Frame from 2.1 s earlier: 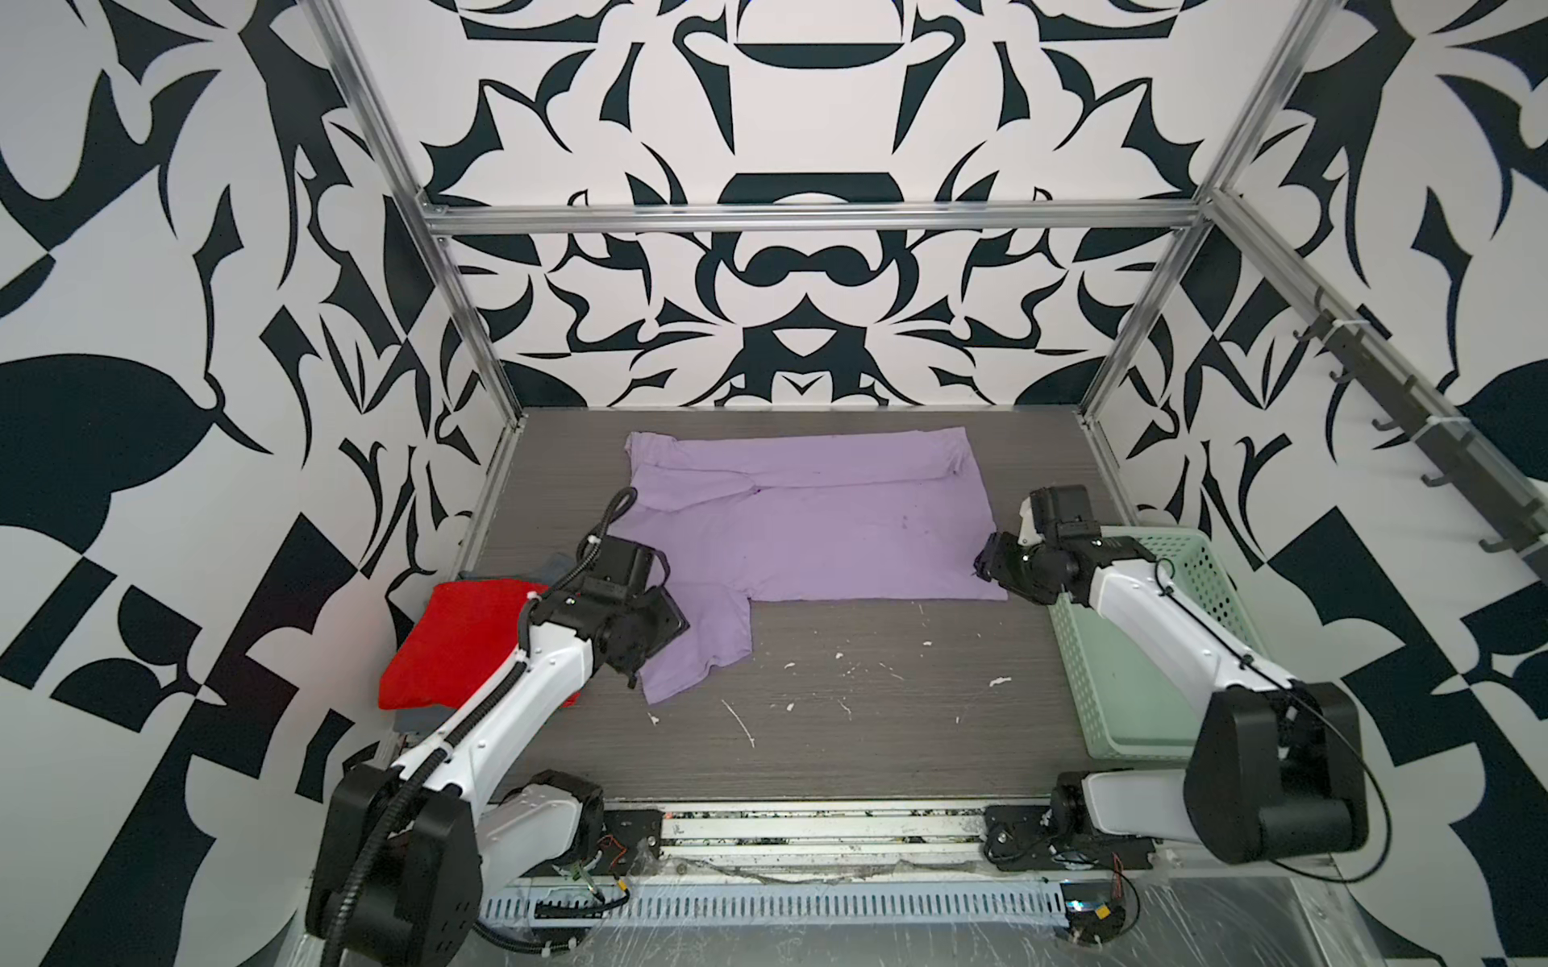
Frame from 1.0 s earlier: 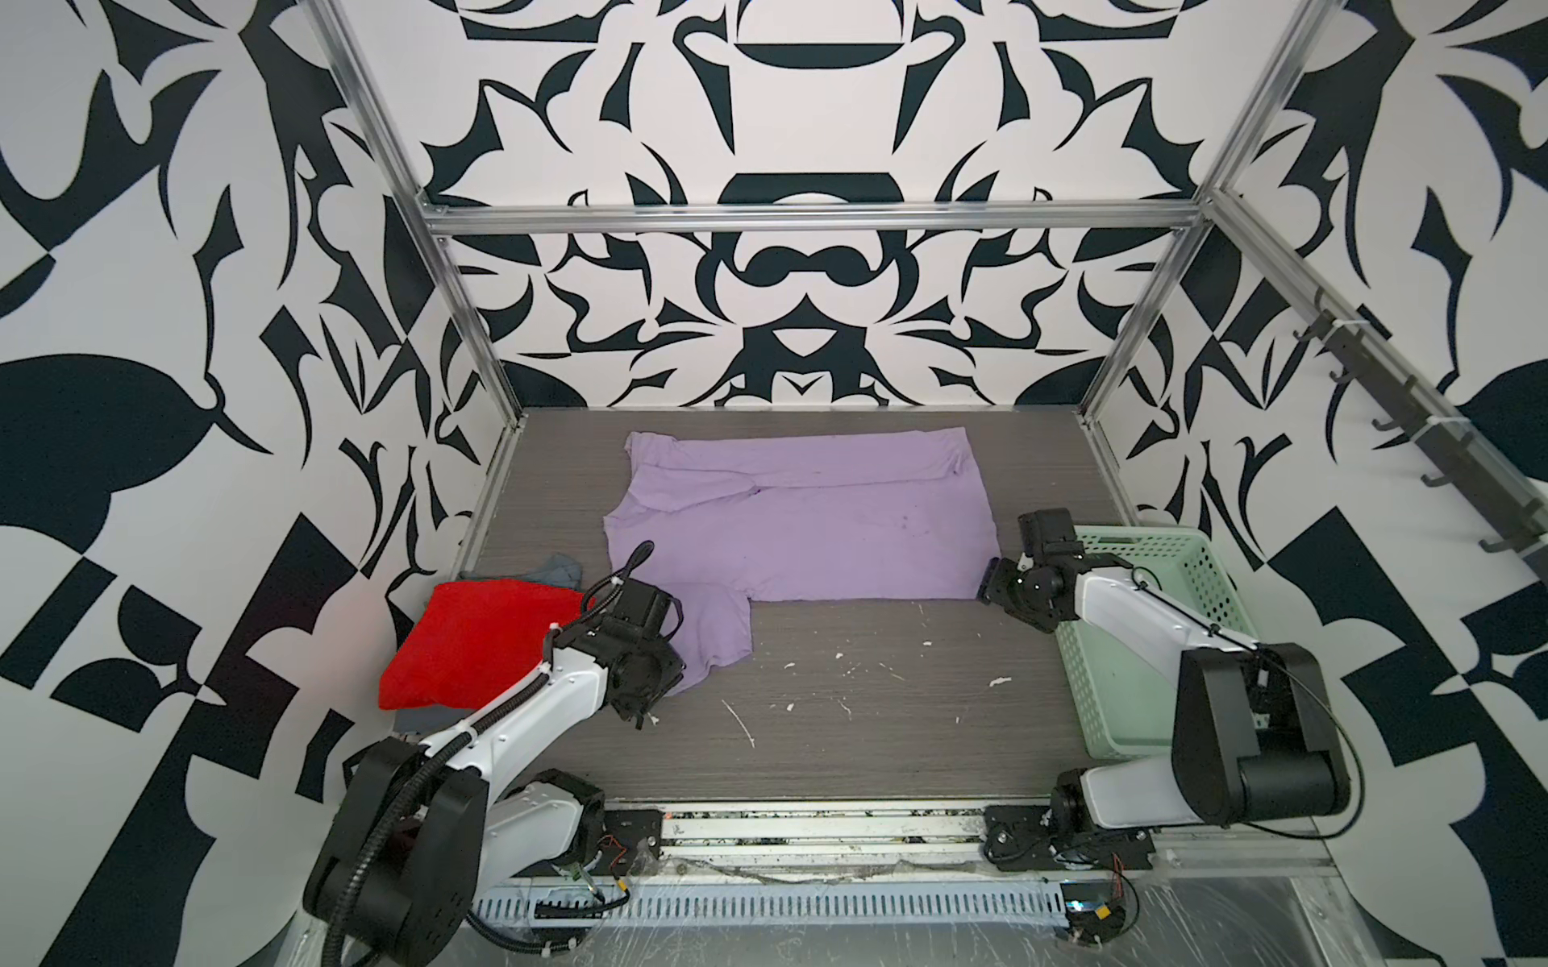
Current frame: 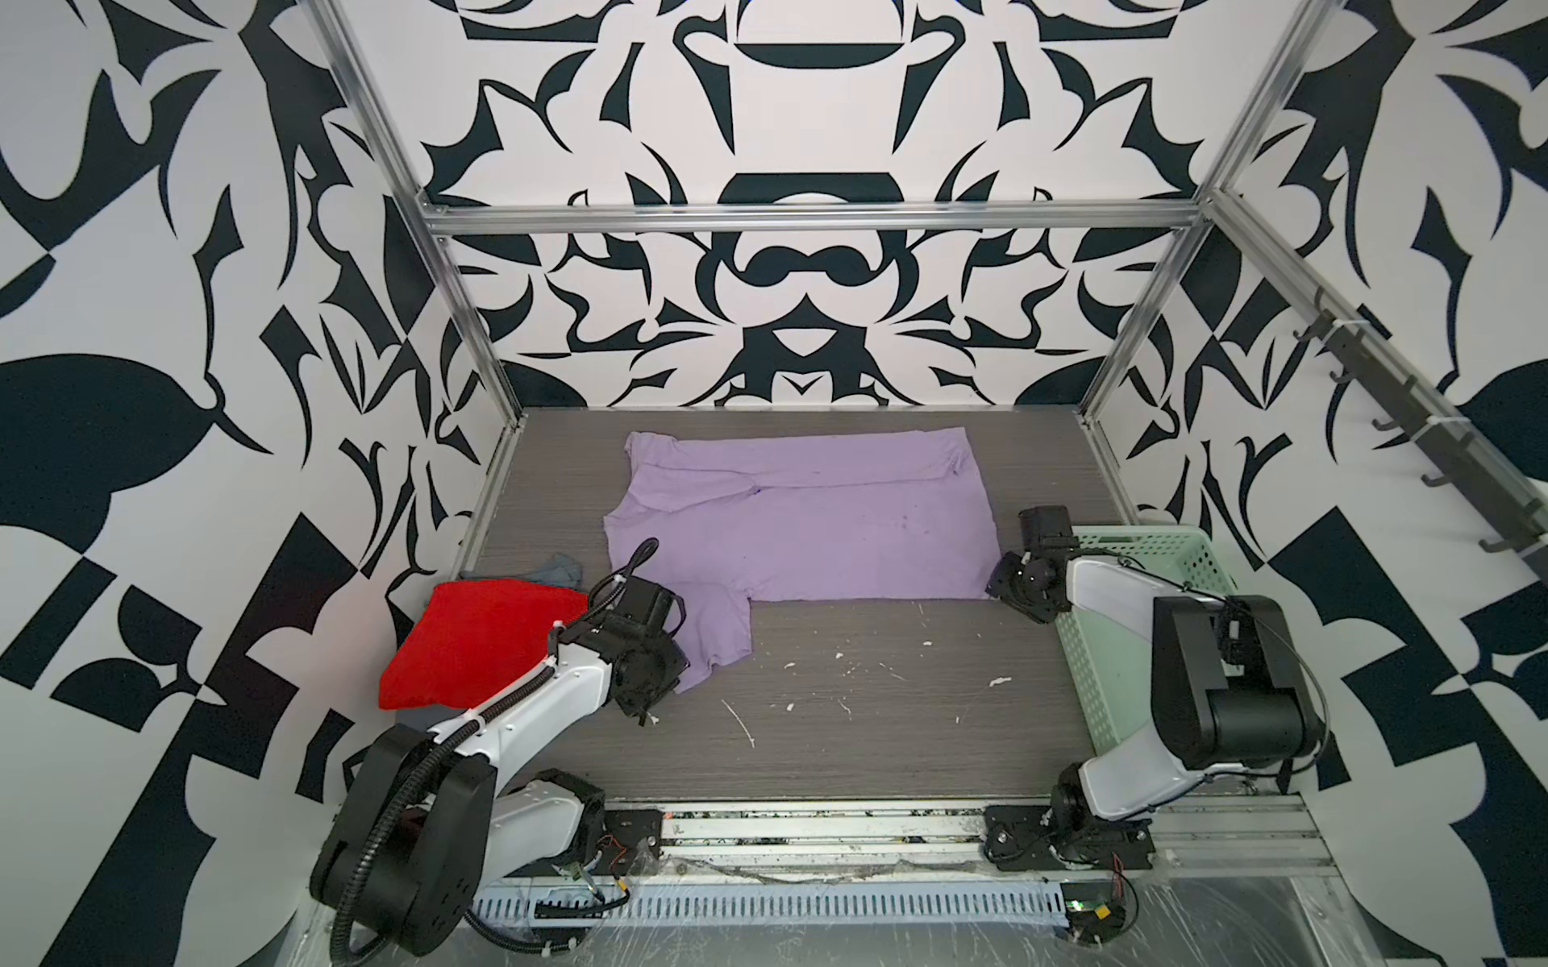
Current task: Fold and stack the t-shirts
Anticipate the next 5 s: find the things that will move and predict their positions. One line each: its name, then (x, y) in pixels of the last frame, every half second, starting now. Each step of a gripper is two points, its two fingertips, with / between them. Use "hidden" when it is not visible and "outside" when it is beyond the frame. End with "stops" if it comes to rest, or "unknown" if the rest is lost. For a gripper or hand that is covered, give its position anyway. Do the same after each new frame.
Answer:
purple t-shirt: (793, 532) (793, 532) (796, 532) (801, 505) (803, 495) stops
left gripper: (655, 696)/(668, 687) (655, 696)/(668, 687) (658, 658)/(668, 648) (653, 505)/(660, 498) (647, 453)/(652, 446) (648, 439)/(655, 429) (641, 438)/(653, 421) (660, 464)/(675, 447) (689, 500)/(706, 483) (692, 505)/(710, 490) (695, 512)/(713, 495)
right gripper: (989, 587)/(997, 597) (980, 585)/(987, 595) (987, 580)/(994, 587) (972, 510)/(980, 517) (966, 492)/(974, 499) (968, 475)/(976, 486) (975, 454)/(987, 469) (950, 454)/(964, 471) (926, 476)/(941, 491) stops

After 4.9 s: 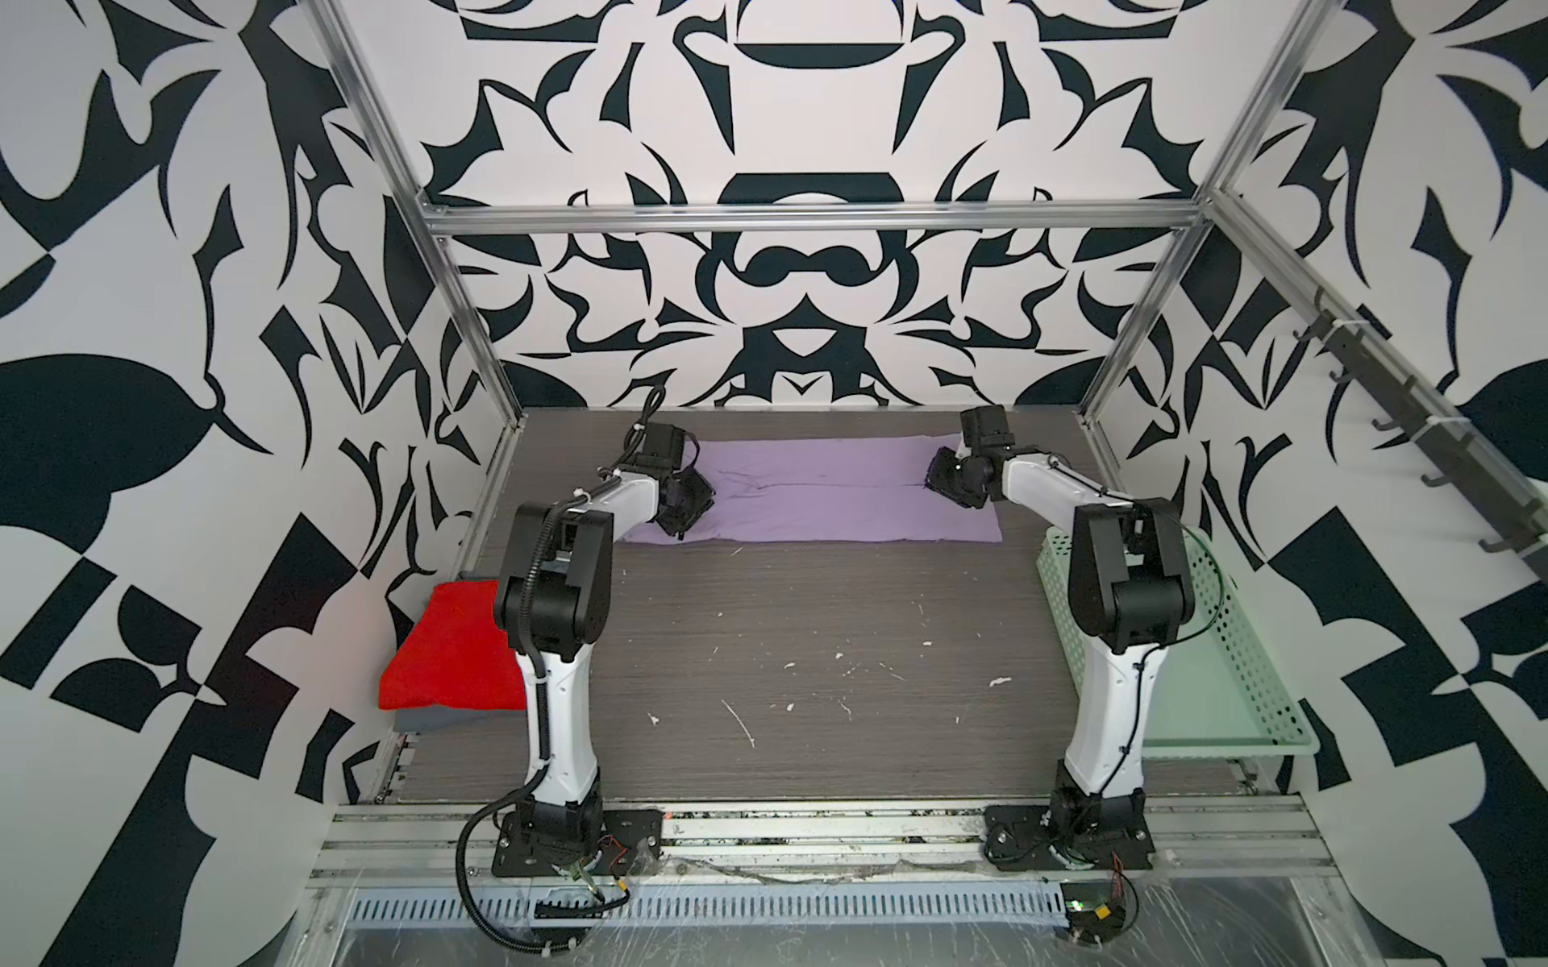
purple t-shirt: (803, 491) (803, 491) (803, 491) (803, 491) (803, 491) (801, 494) (800, 498) (799, 508) (809, 543) (842, 558) (840, 563)
left gripper: (694, 515)/(713, 498) (697, 498)/(711, 483) (721, 459)/(731, 447) (728, 464)/(743, 450) (677, 469)/(689, 454) (672, 483)/(684, 469) (667, 497)/(679, 484) (666, 495)/(678, 483) (688, 443)/(698, 431) (721, 441)/(731, 429) (730, 453)/(740, 441)
right gripper: (926, 476)/(941, 491) (926, 476)/(941, 491) (926, 476)/(941, 491) (926, 483)/(938, 498) (929, 488)/(938, 498) (925, 487)/(935, 497) (922, 487)/(932, 496) (912, 509)/(922, 519) (885, 595)/(894, 608) (887, 574)/(896, 590) (861, 577)/(869, 591)

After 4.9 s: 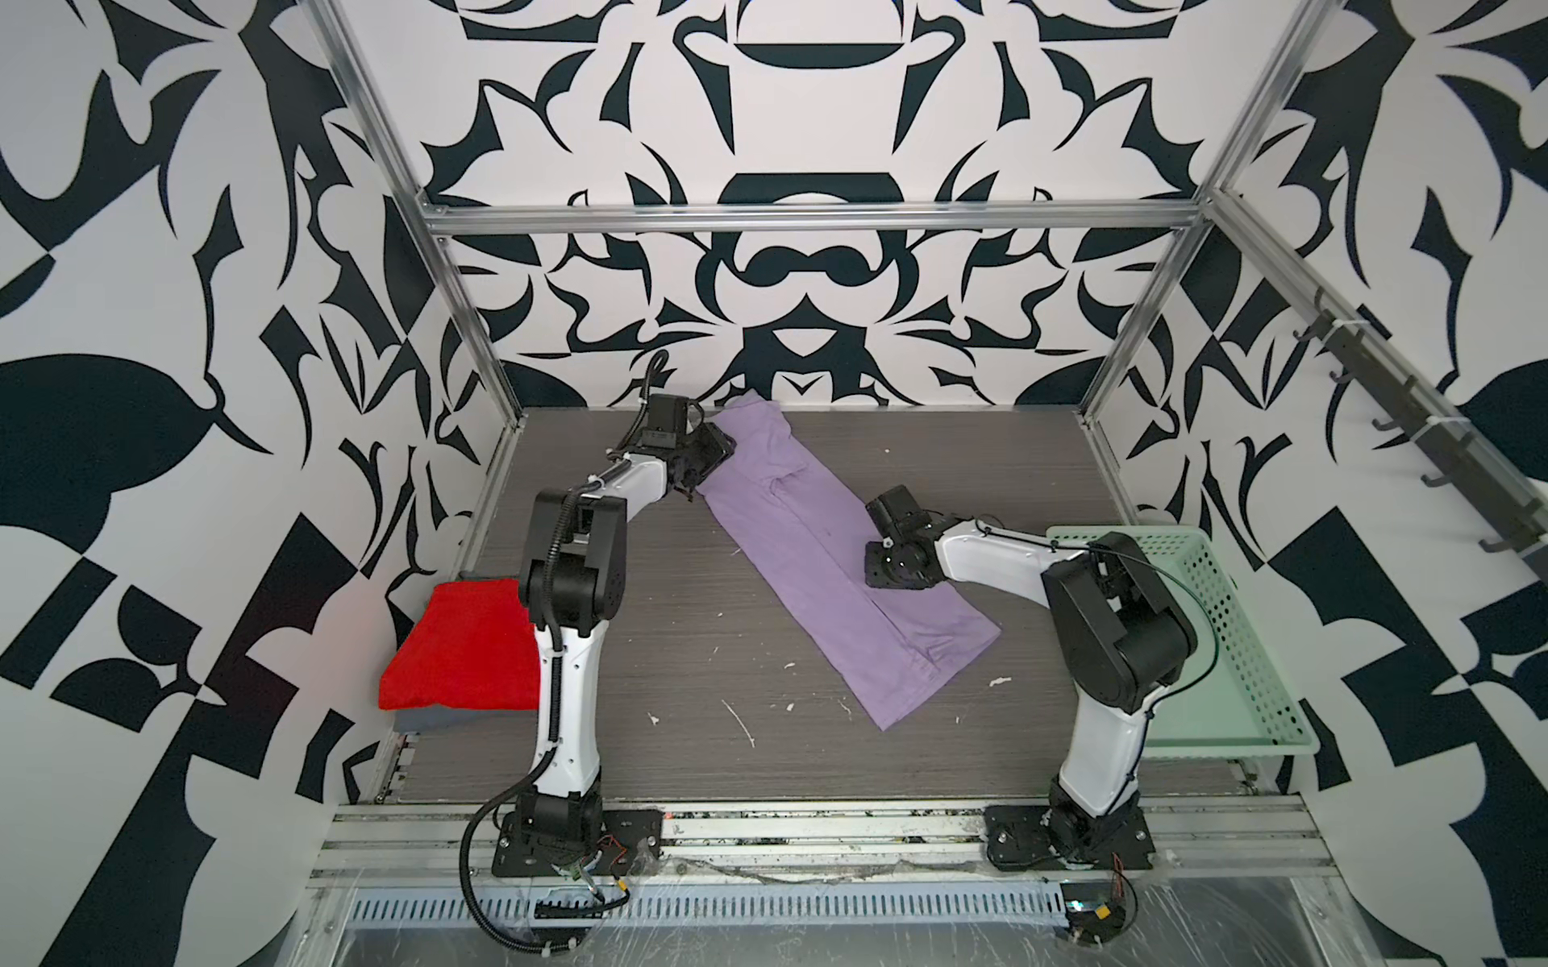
purple t-shirt: (844, 558) (824, 580) (814, 596) (819, 596) (820, 595) (820, 595) (820, 595) (820, 595) (820, 595) (817, 575) (808, 527)
left gripper: (723, 454)/(733, 442) (759, 449)/(769, 437) (789, 447)/(799, 435) (788, 448)/(798, 436) (771, 447)/(785, 431) (740, 575)/(755, 558) (744, 738)/(758, 719) (764, 747)/(776, 730) (757, 747)/(764, 737) (774, 699)/(781, 689) (759, 560)/(766, 552)
right gripper: (866, 568)/(873, 583) (843, 612)/(850, 626) (828, 642)/(836, 656) (838, 645)/(846, 660) (857, 625)/(866, 648) (891, 622)/(901, 651) (909, 702)/(924, 726) (897, 716)/(917, 737) (902, 733)/(912, 745) (880, 674)/(888, 687) (856, 561)/(861, 571)

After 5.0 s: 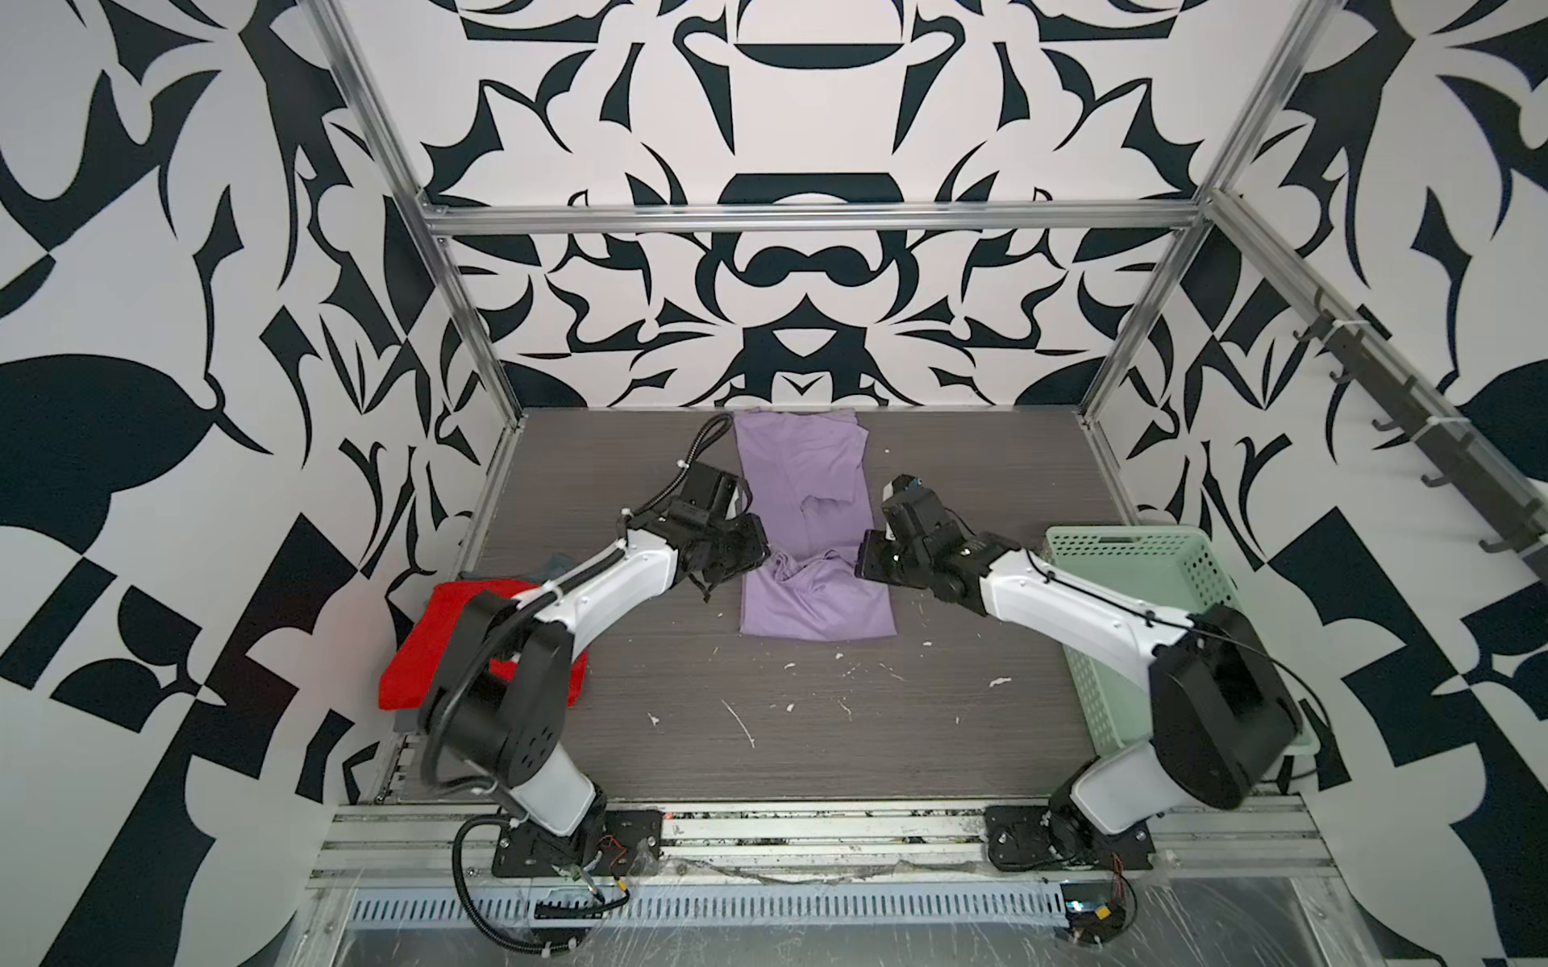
purple t-shirt: (808, 527) (806, 520) (805, 515) (805, 515) (805, 515) (805, 515) (805, 515) (805, 546) (807, 563) (802, 525) (799, 507)
left gripper: (759, 561)/(767, 554) (746, 541)/(755, 532) (731, 514)/(745, 500) (715, 517)/(734, 498) (719, 597)/(742, 580) (731, 612)/(754, 595) (740, 607)/(754, 595) (749, 642)/(756, 633) (754, 624)/(762, 614) (753, 503)/(760, 494) (741, 456)/(751, 445)
right gripper: (856, 563)/(861, 573) (856, 531)/(863, 541) (857, 504)/(868, 517) (869, 504)/(883, 523) (873, 585)/(889, 604) (866, 597)/(884, 617) (865, 592)/(878, 607) (870, 628)/(876, 639) (871, 629)/(875, 641) (857, 522)/(862, 532) (847, 473)/(855, 485)

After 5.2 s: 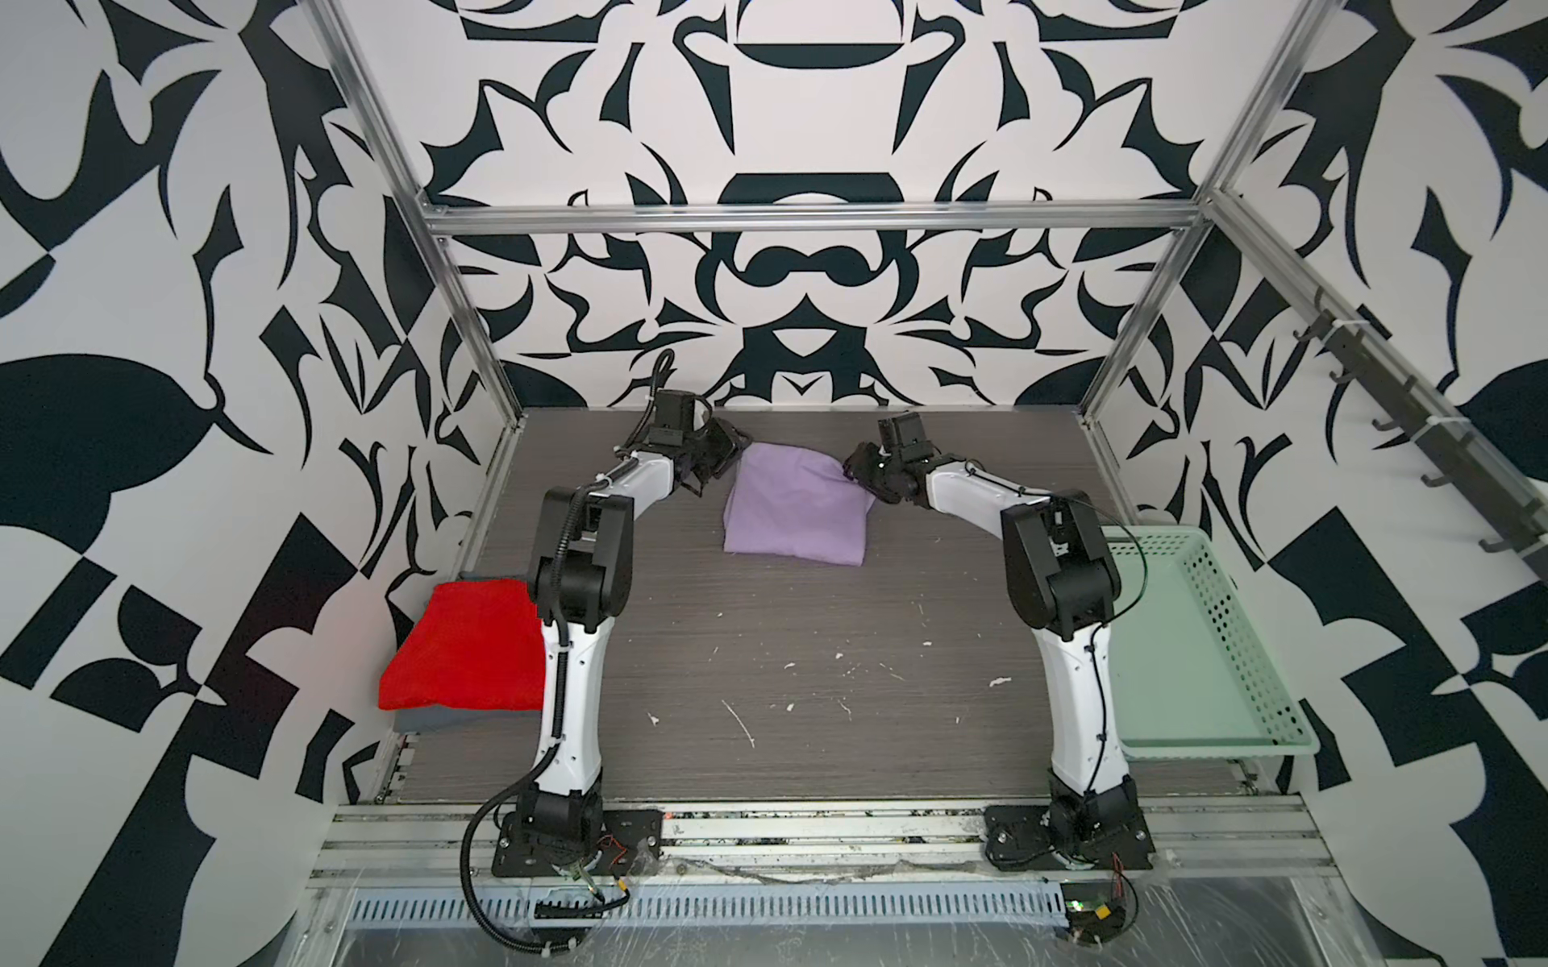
purple t-shirt: (798, 503) (798, 503) (798, 503) (804, 499) (814, 517) (835, 556) (835, 556) (833, 553) (825, 543) (804, 533) (739, 503)
left gripper: (735, 450)/(747, 438) (730, 450)/(745, 431) (762, 471)/(779, 452) (760, 495)/(779, 478) (764, 518)/(781, 503) (778, 563)/(795, 544) (765, 562)/(777, 543) (772, 573)/(788, 554) (785, 560)/(802, 541) (768, 552)/(779, 540) (710, 501)/(720, 492)
right gripper: (844, 464)/(854, 476) (849, 452)/(863, 467) (823, 469)/(836, 486) (830, 461)/(842, 476) (842, 479)/(851, 492) (860, 509)/(867, 522) (847, 527)/(852, 549) (824, 549)/(828, 570) (819, 540)/(824, 562) (822, 528)/(828, 551) (852, 501)/(861, 530)

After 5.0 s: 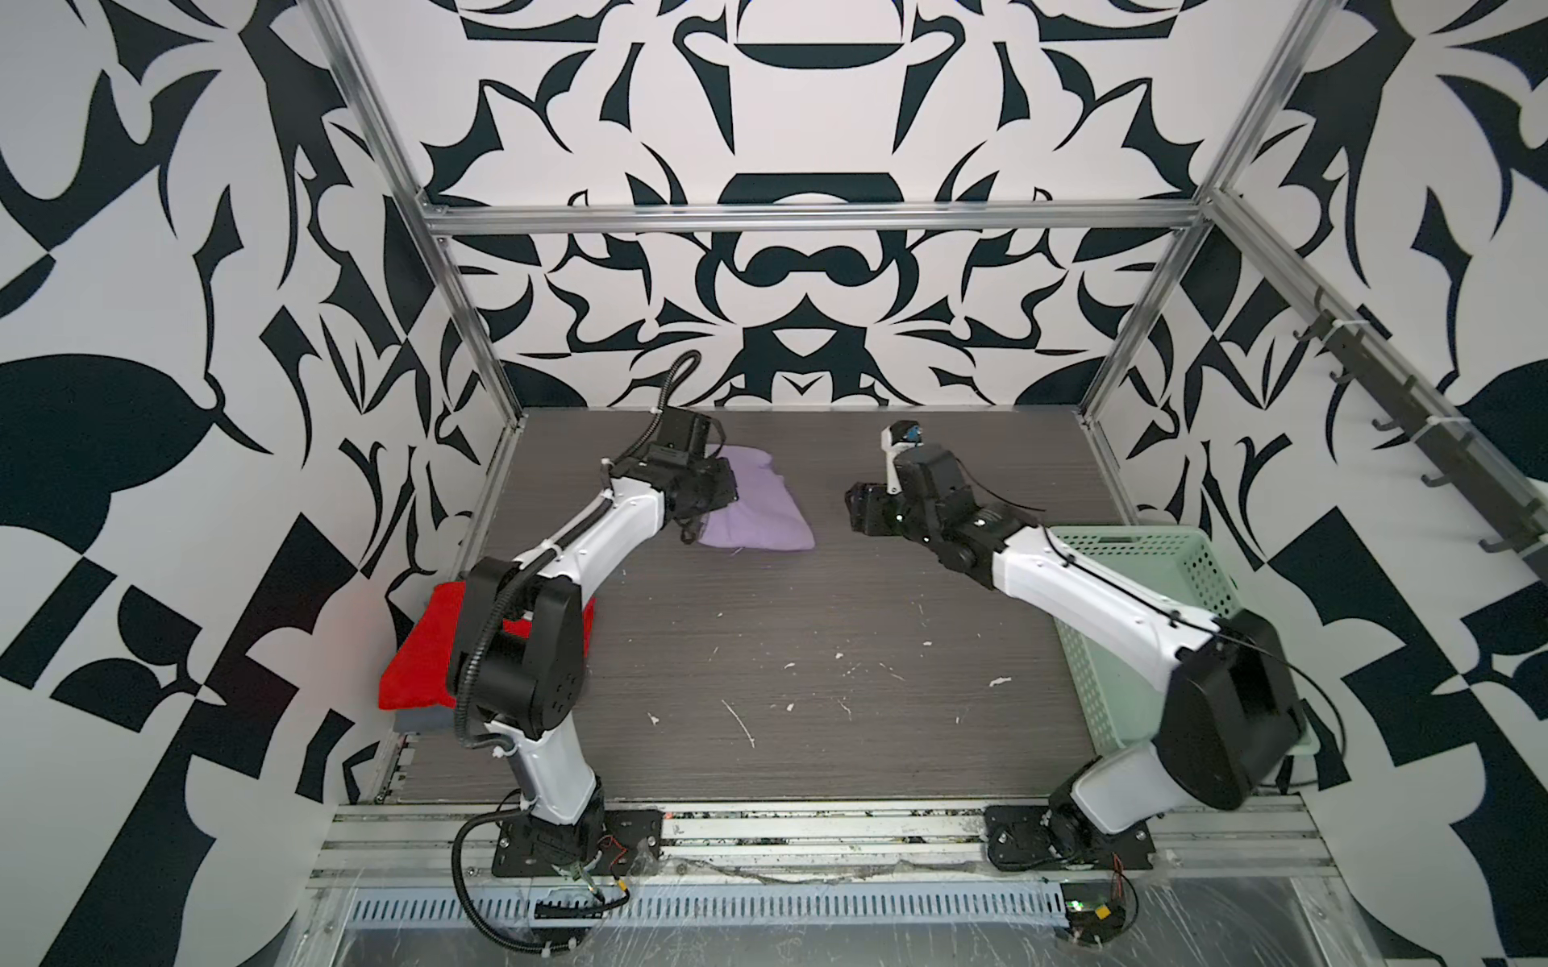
purple t-shirt: (750, 503) (619, 520) (514, 549) (470, 582) (474, 616) (472, 638) stops
left gripper: (721, 503)/(731, 493) (606, 505)/(616, 496) (521, 526)/(530, 516) (489, 559)/(498, 549) (501, 609)/(510, 597) (489, 602)/(501, 587) (503, 578)/(520, 558) (476, 631)/(491, 614) (480, 593)/(497, 576) (521, 529)/(543, 530) (580, 517)/(602, 546)
right gripper: (847, 498)/(856, 527) (885, 523)/(893, 552) (894, 536)/(901, 565) (897, 542)/(905, 571) (897, 542)/(905, 571) (897, 542)/(905, 571) (897, 544)/(905, 573) (900, 544)/(907, 573) (916, 532)/(920, 562) (970, 527)/(969, 558) (1021, 542)/(1018, 573)

